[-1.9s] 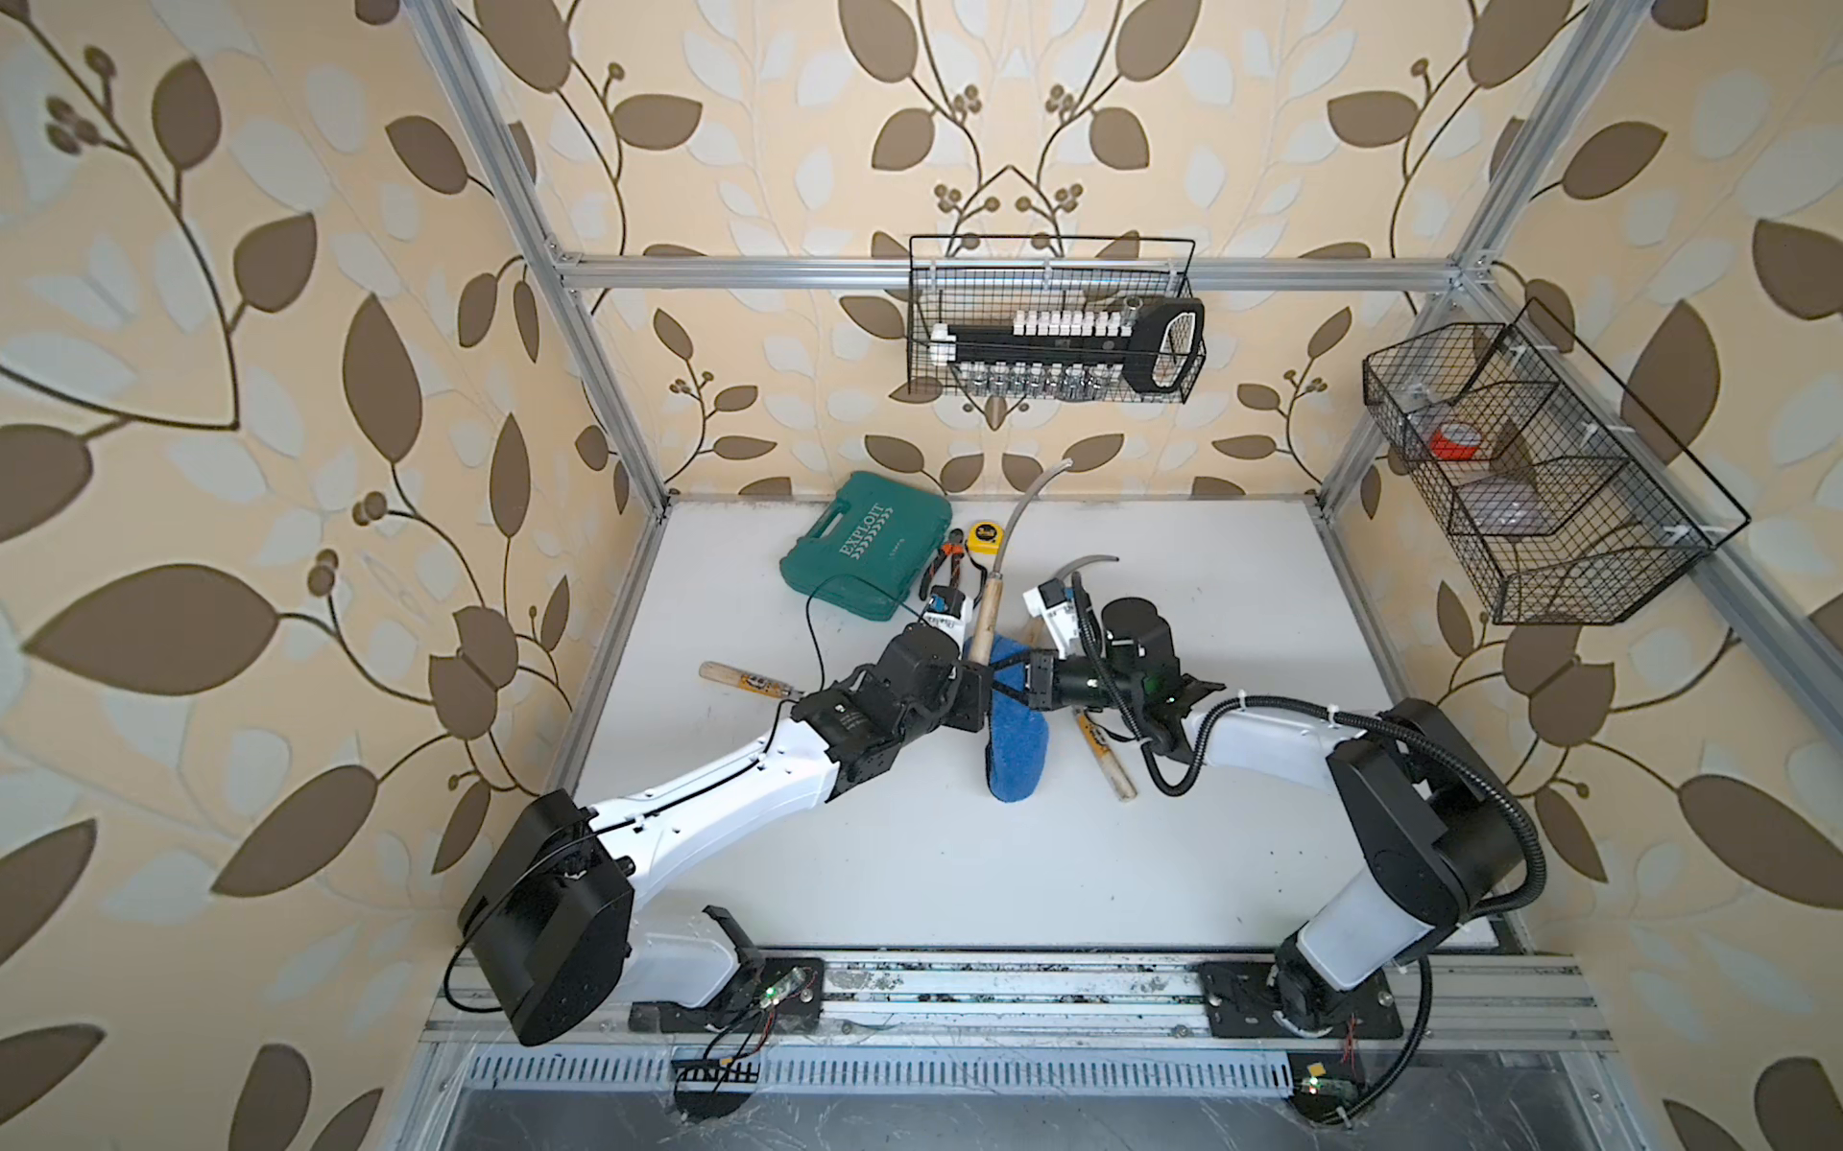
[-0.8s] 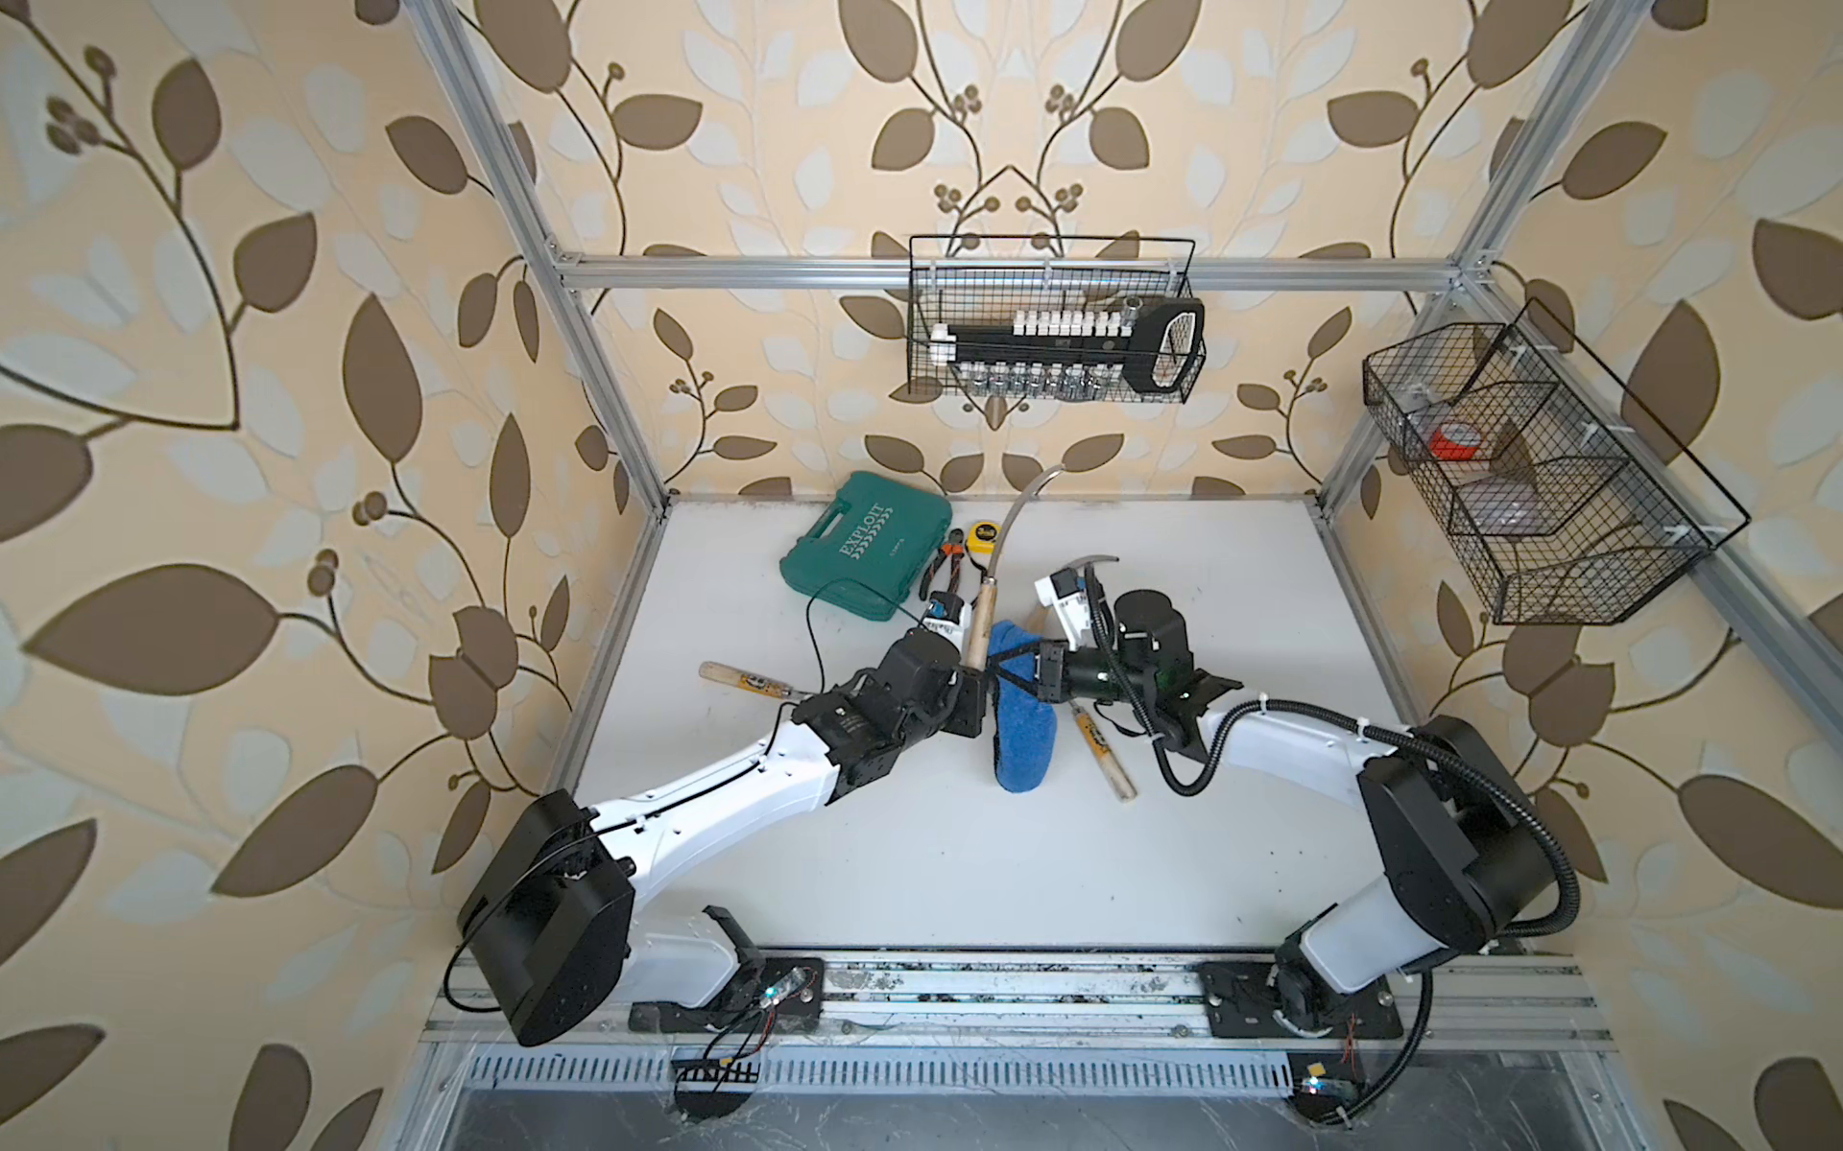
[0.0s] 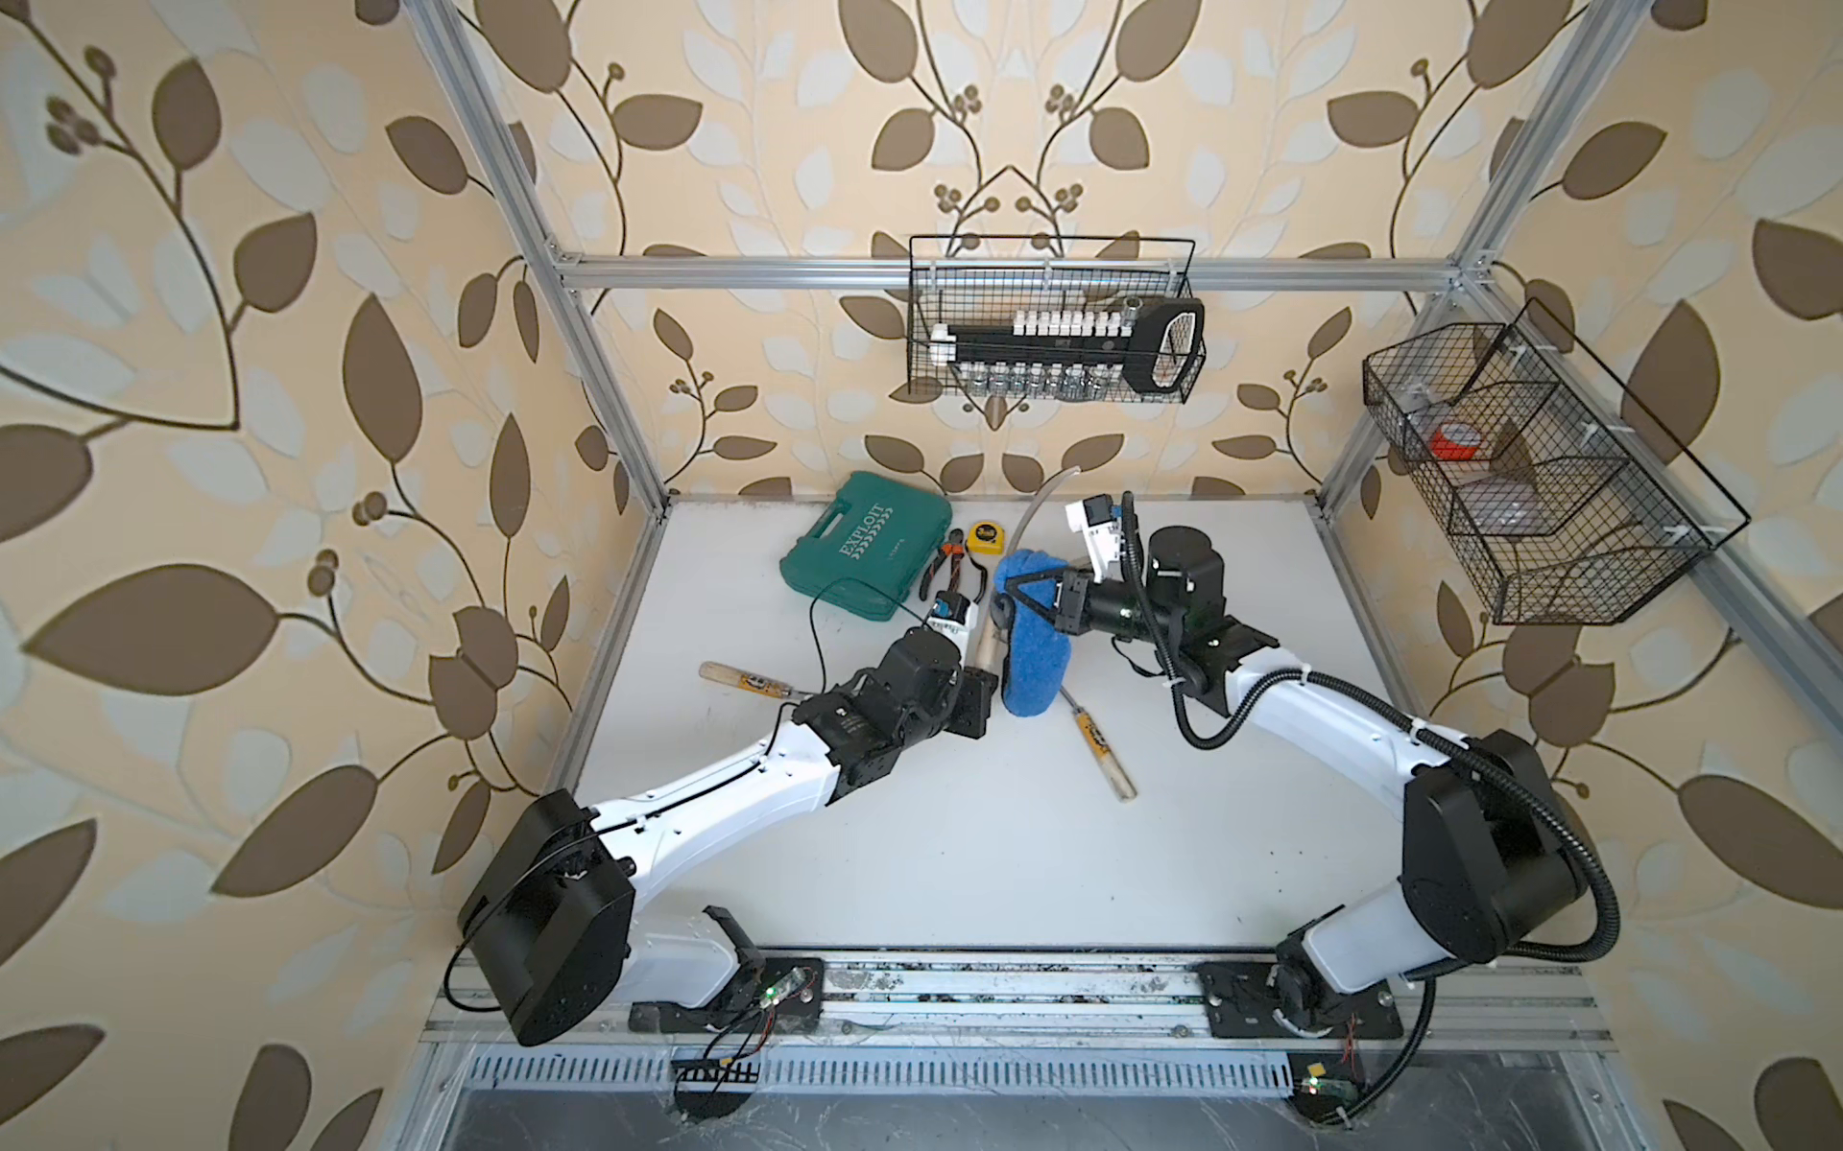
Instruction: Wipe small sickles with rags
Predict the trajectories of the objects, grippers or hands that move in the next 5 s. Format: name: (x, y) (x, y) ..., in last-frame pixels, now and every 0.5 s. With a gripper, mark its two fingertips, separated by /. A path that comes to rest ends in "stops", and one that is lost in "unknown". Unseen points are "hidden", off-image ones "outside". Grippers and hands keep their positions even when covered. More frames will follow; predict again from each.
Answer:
blue rag: (1031, 633) (1019, 688) (1040, 648) (1054, 615) (1040, 614) (1028, 613) (1037, 590) (1046, 563) (1035, 615) (1057, 561) (1052, 570)
robot's right gripper: (1008, 584)/(1012, 583) (994, 656)/(996, 654) (1085, 598)/(1087, 598) (1029, 564)/(1030, 565) (1004, 557)/(1005, 558) (1012, 565)/(1014, 566) (1015, 550)/(1017, 551) (1051, 487)/(1052, 488) (1014, 575)/(1016, 575) (1047, 508)/(1048, 509) (1073, 478)/(1074, 479)

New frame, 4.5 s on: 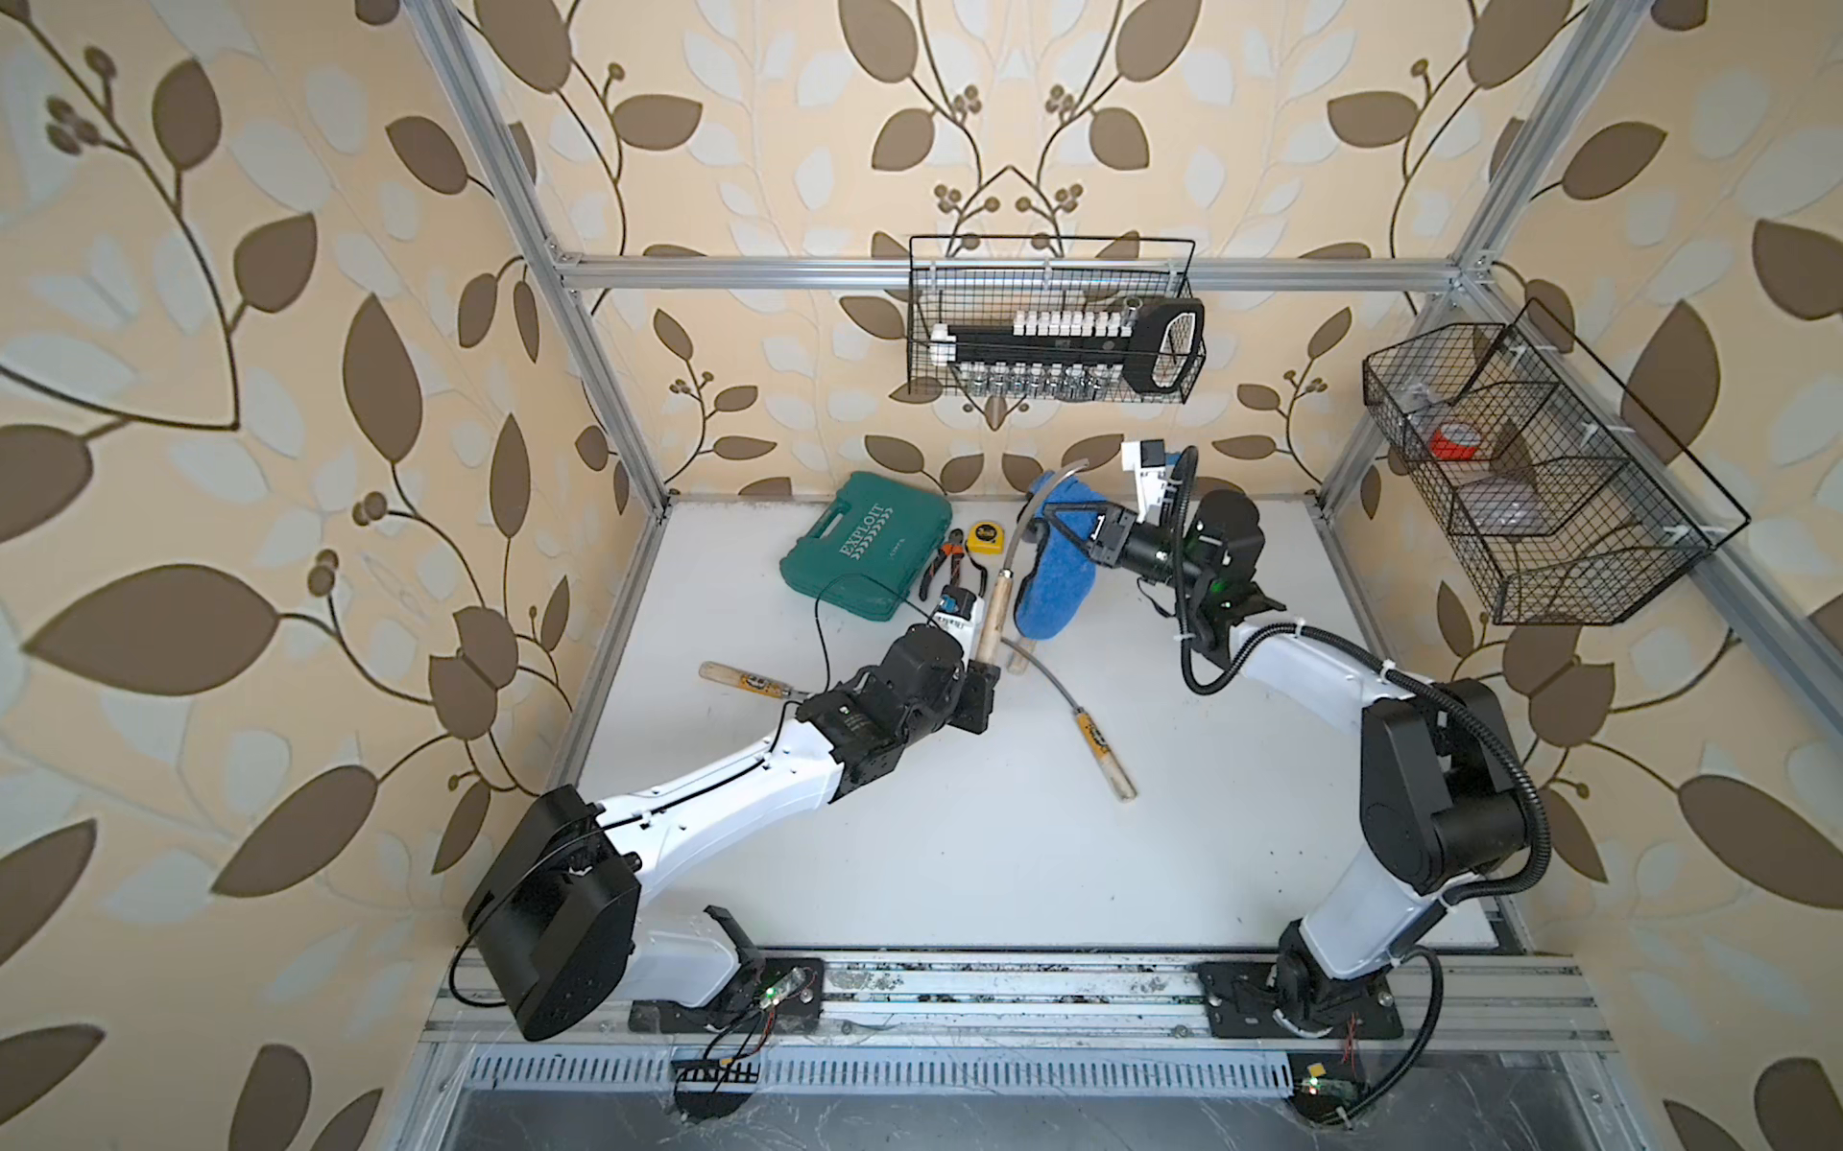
blue rag: (1057, 561) (1052, 570) (1048, 579) (1048, 600) (1047, 626) (1028, 585) (1077, 539) (1149, 589) (1191, 686) (1207, 733) (1204, 748)
sickle with plain wooden handle: (1008, 567) (1007, 567) (1006, 567) (1005, 568) (1005, 570) (1005, 570) (1002, 570) (988, 572) (907, 619) (885, 679) (884, 691)
robot's left gripper: (981, 669)/(995, 673) (981, 669)/(997, 674) (974, 677)/(989, 681) (978, 665)/(993, 668) (977, 670)/(993, 674) (978, 667)/(993, 671) (980, 667)/(995, 671) (967, 670)/(982, 674) (875, 726)/(891, 727) (853, 781)/(869, 781) (863, 784)/(879, 784)
robot's right gripper: (1046, 508)/(1048, 509) (1073, 478)/(1074, 479) (1016, 556)/(1018, 556) (1044, 535)/(1045, 535) (1020, 586)/(1021, 586) (1008, 541)/(1009, 542) (1066, 459)/(1067, 460) (1140, 514)/(1142, 514) (1196, 643)/(1200, 643) (1208, 693)/(1212, 694) (1197, 701)/(1202, 702)

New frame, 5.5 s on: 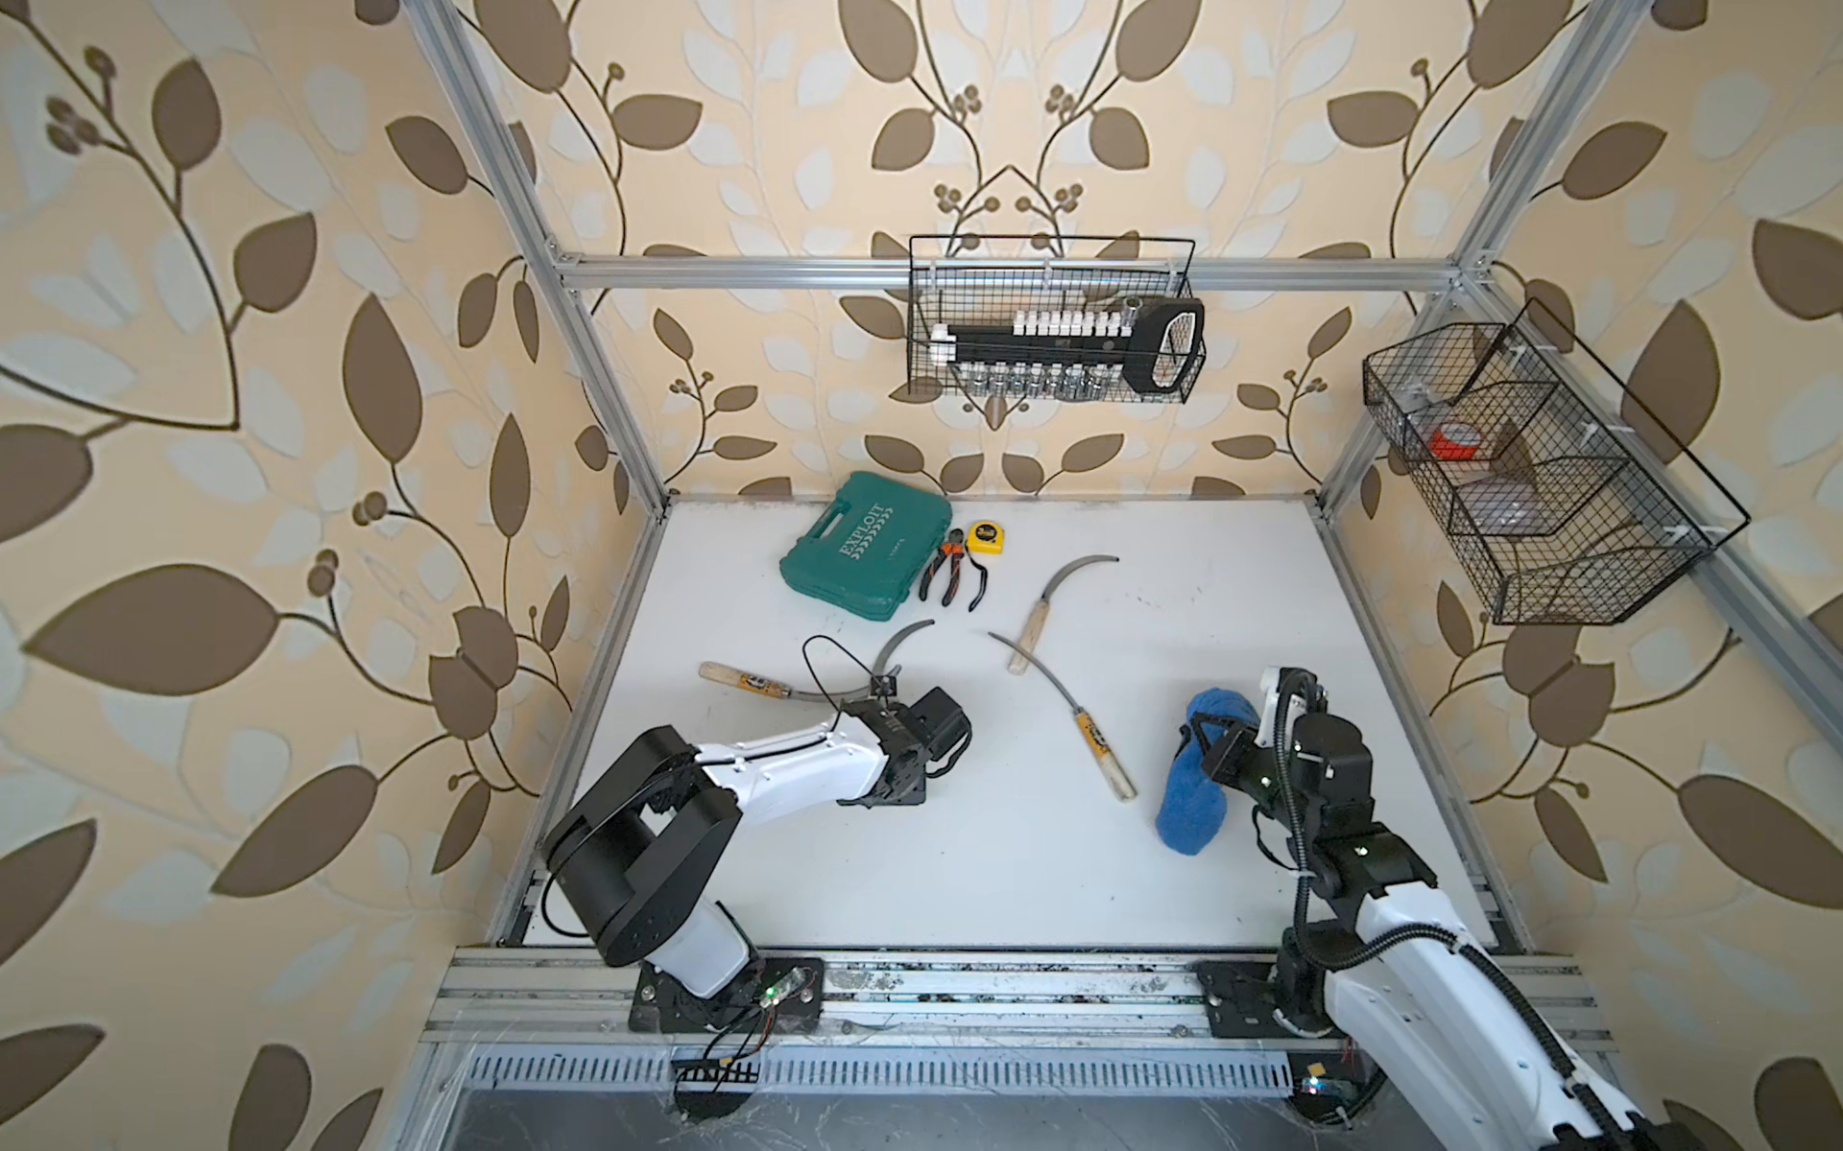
blue rag: (1204, 771) (1196, 774) (1188, 778) (1184, 780) (1175, 781) (1140, 788) (1134, 774) (1184, 768) (1216, 770) stops
robot's left gripper: (854, 780)/(893, 780) (924, 746)/(955, 744) (1031, 715)/(1056, 714) (1047, 679)/(1072, 678) (1055, 673)/(1081, 672) (1031, 717)/(1068, 718) (1008, 751)/(1047, 751) (1050, 764)/(1097, 769) (1063, 783)/(1113, 792) (1072, 788)/(1102, 795) (1054, 795)/(1070, 798)
robot's right gripper: (1196, 719)/(1201, 721) (1182, 729)/(1187, 731) (1177, 728)/(1182, 730) (1172, 724)/(1178, 727) (1168, 726)/(1173, 728) (1117, 738)/(1123, 739) (1081, 739)/(1086, 739) (1205, 708)/(1211, 710) (1233, 717)/(1239, 720) stops

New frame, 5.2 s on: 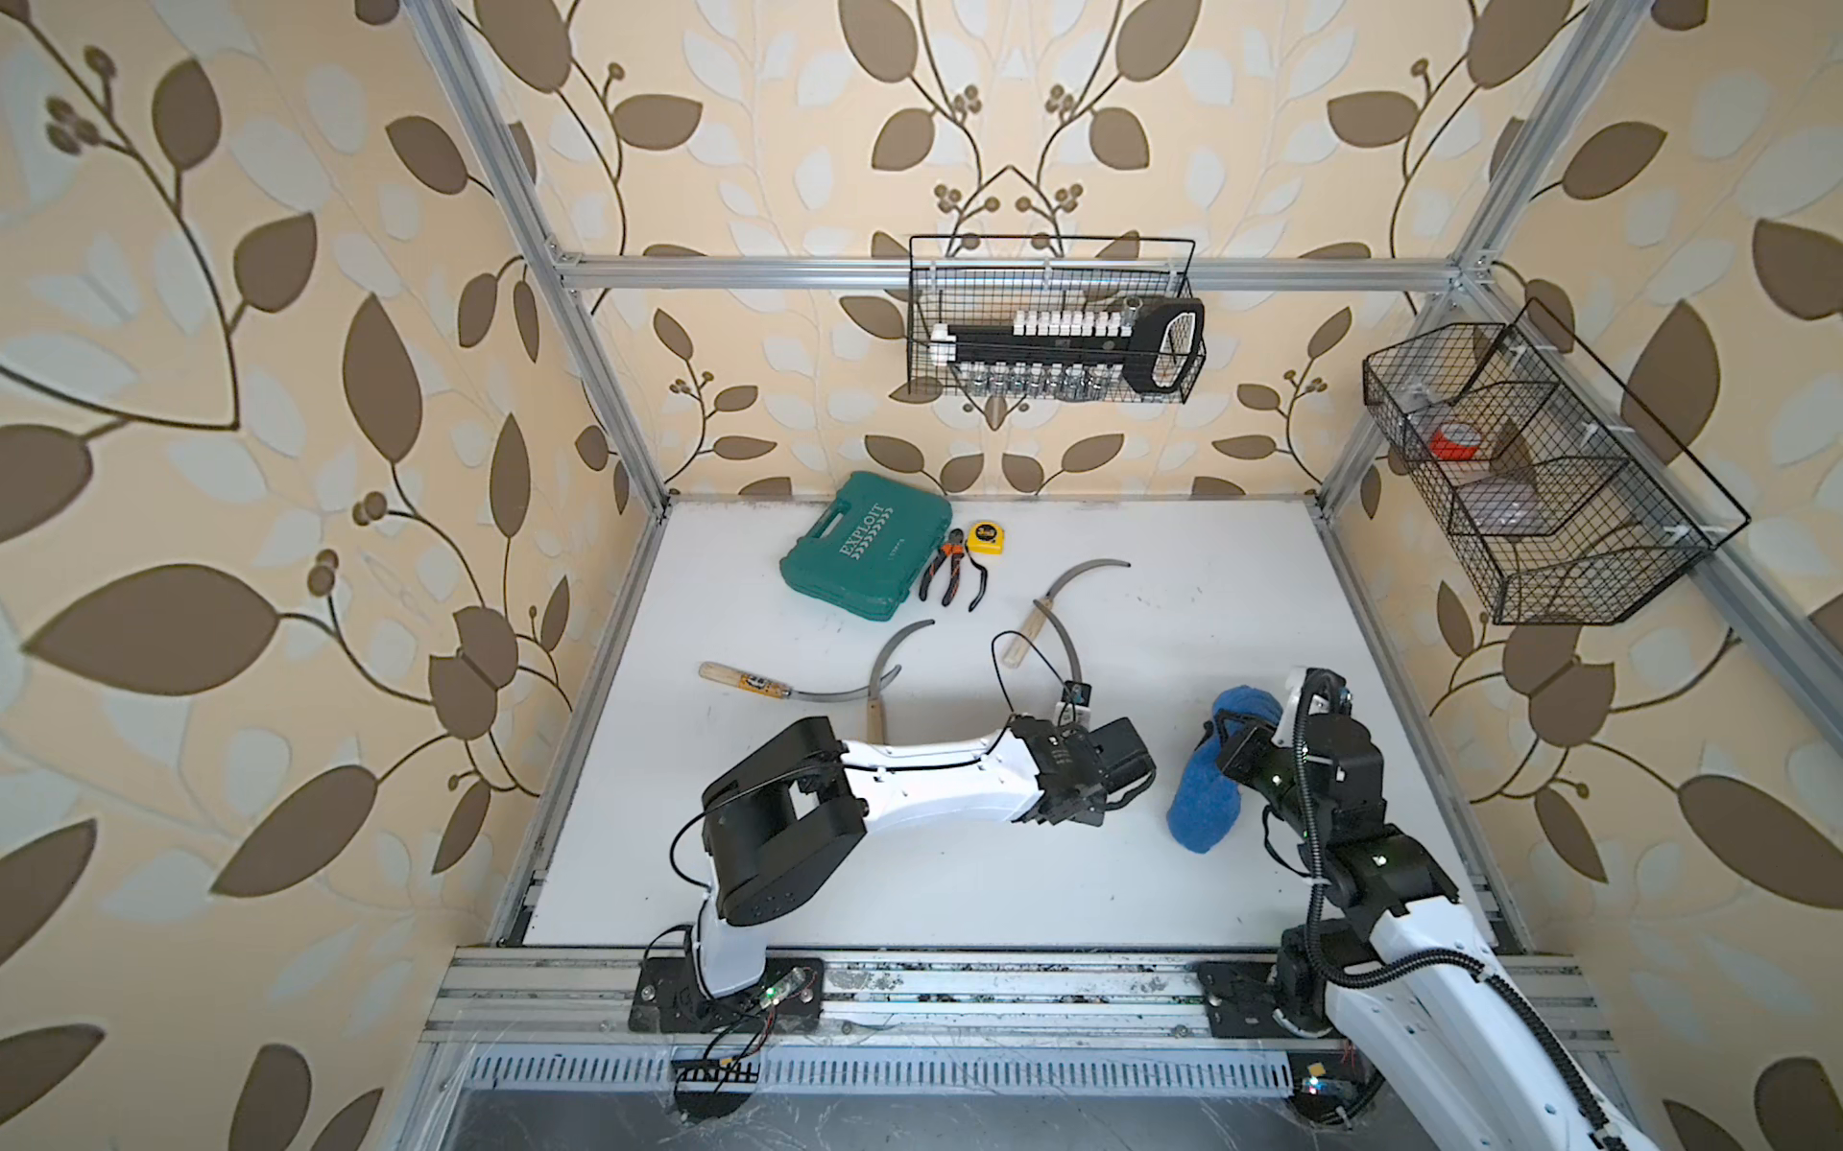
blue rag: (1218, 768) (1215, 768) (1126, 803) (1160, 789) (1180, 780) (1177, 783) (1174, 785) (1161, 783) (1108, 786) (1063, 786) (1051, 771)
sickle with yellow-labelled handle: (1074, 691) (1083, 676) (1065, 653) (1071, 712) (1079, 721) (1076, 728) (1075, 728) (1077, 728) (1063, 730) (1048, 730) (1031, 726)
robot's left gripper: (1055, 783)/(1071, 787) (1044, 776)/(1061, 783) (1024, 749)/(1040, 756) (1020, 798)/(1033, 806) (1026, 785)/(1054, 805) (1017, 808)/(1045, 833) (1002, 809)/(1030, 832) (1025, 805)/(1038, 815) (1022, 796)/(1035, 808) (1005, 782)/(1018, 795) (982, 775)/(995, 787)
robot's right gripper: (1221, 716)/(1227, 719) (1210, 717)/(1215, 719) (1103, 760)/(1107, 758) (1152, 737)/(1158, 738) (1169, 732)/(1174, 733) (1165, 733)/(1171, 734) (1162, 735)/(1168, 736) (1161, 733)/(1167, 734) (1068, 759)/(1073, 757) (1035, 748)/(1040, 746) (1007, 740)/(1012, 739)

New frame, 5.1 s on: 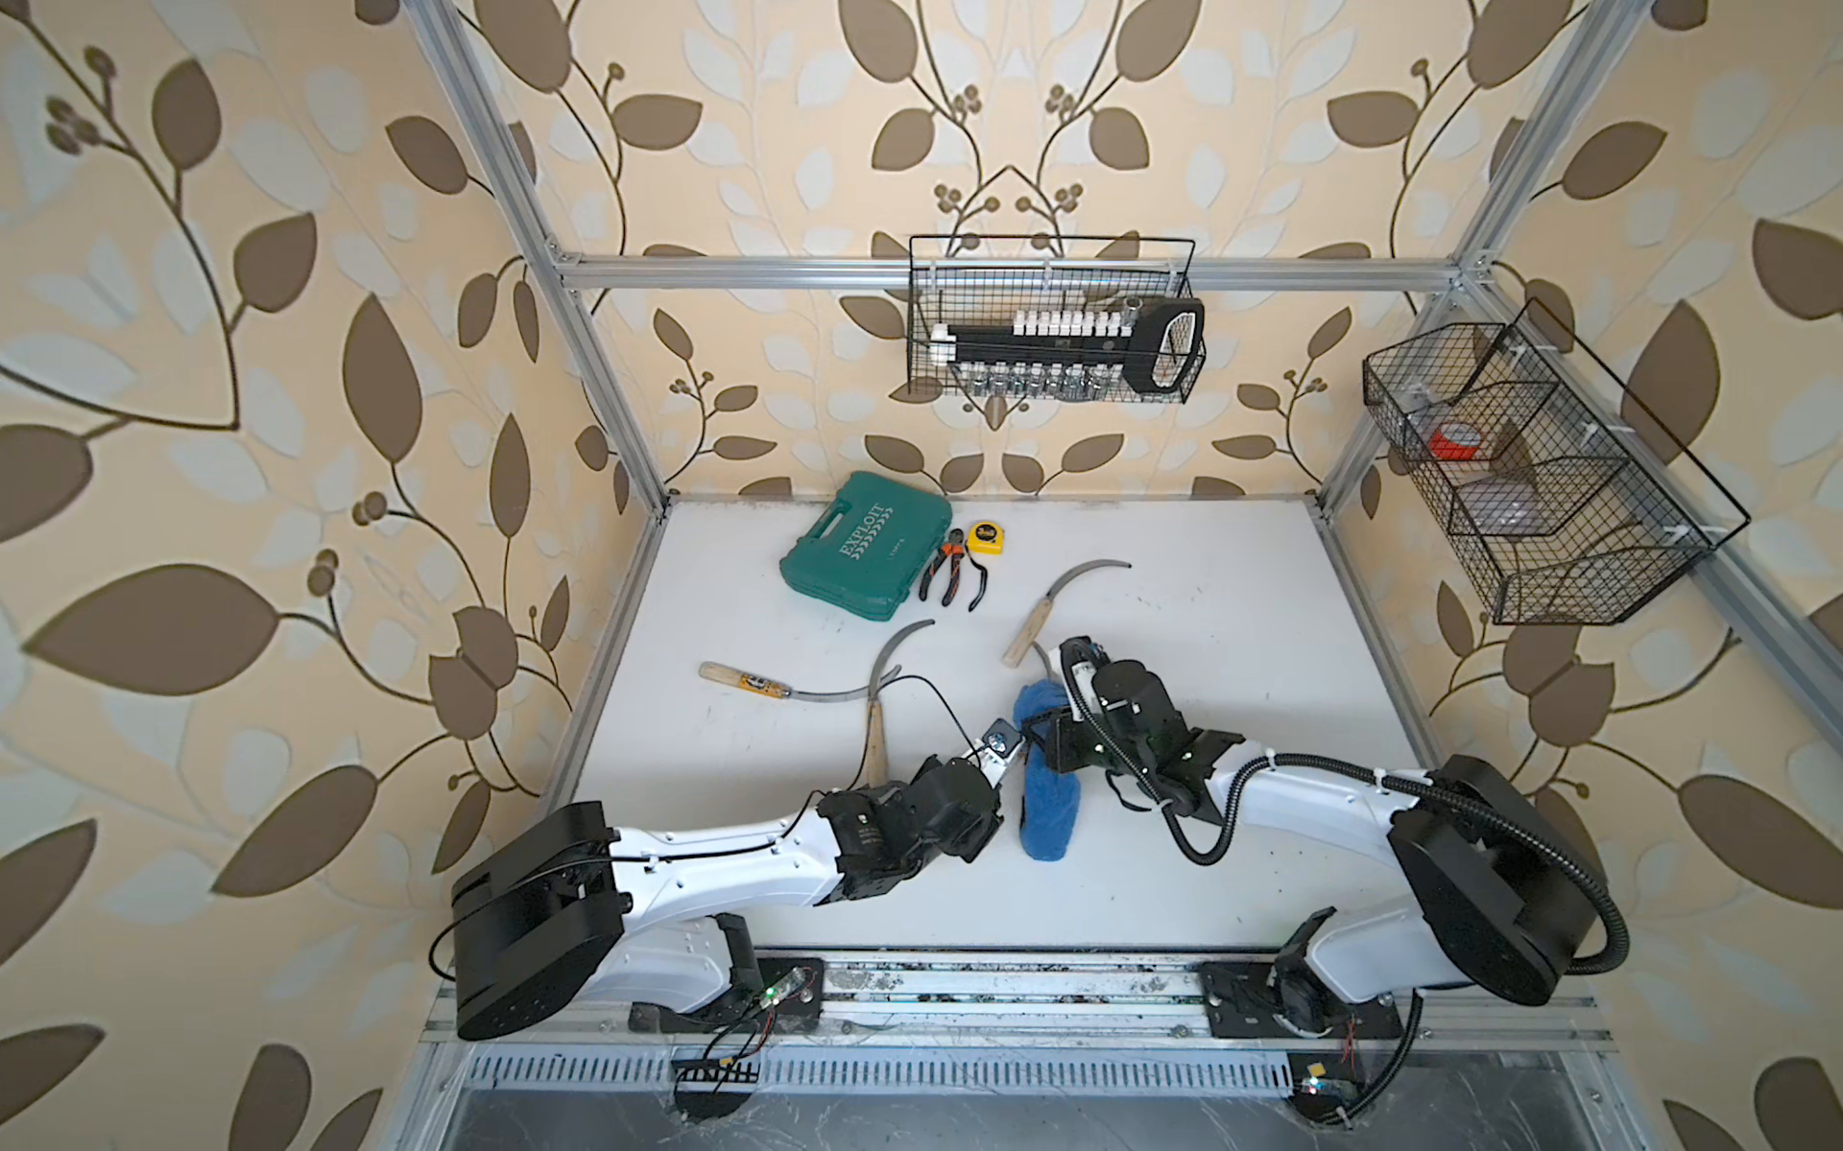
blue rag: (1048, 768) (1019, 791) (1042, 775) (1046, 773) (1041, 786) (1109, 744) (1138, 715) (1115, 713) (1105, 726) (1103, 744) (1091, 700)
robot's right gripper: (1025, 727)/(1030, 725) (987, 754)/(992, 752) (991, 756)/(997, 754) (1022, 729)/(1027, 728) (1018, 741)/(1023, 739) (1118, 711)/(1124, 712) (1135, 669)/(1141, 670) (1091, 672)/(1097, 672) (1082, 688)/(1089, 688) (1071, 709)/(1078, 709) (1075, 659)/(1081, 659)

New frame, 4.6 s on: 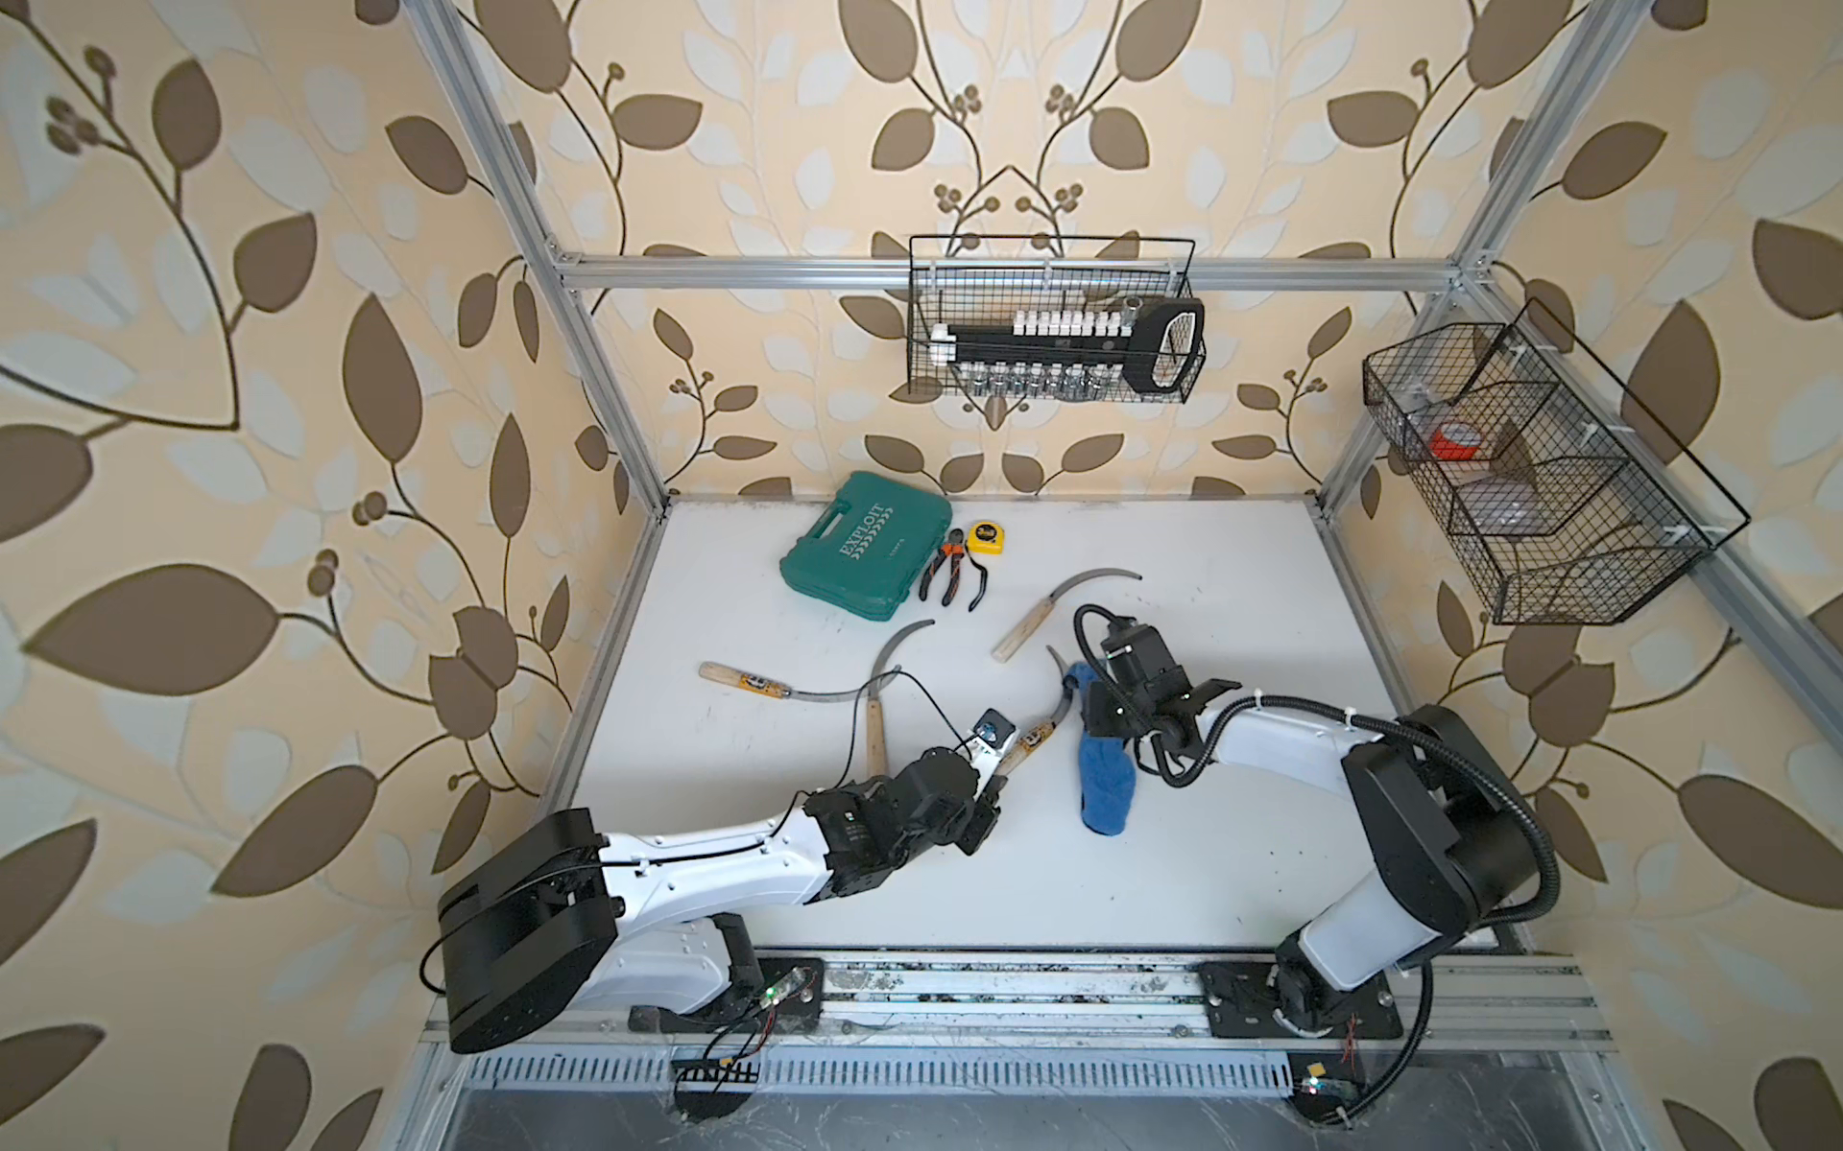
blue rag: (1103, 748) (1088, 688) (1086, 739) (1085, 745) (1077, 728) (1073, 749) (1088, 759) (1086, 749) (1080, 742) (1072, 748) (1060, 719)
robot's right gripper: (1092, 706)/(1098, 706) (1070, 654)/(1076, 655) (1066, 698)/(1072, 697) (1066, 705)/(1072, 705) (1044, 661)/(1050, 660) (1045, 712)/(1051, 710) (1058, 725)/(1064, 724) (1059, 689)/(1065, 688) (1053, 701)/(1059, 700) (1056, 708)/(1062, 707) (1041, 682)/(1047, 682)

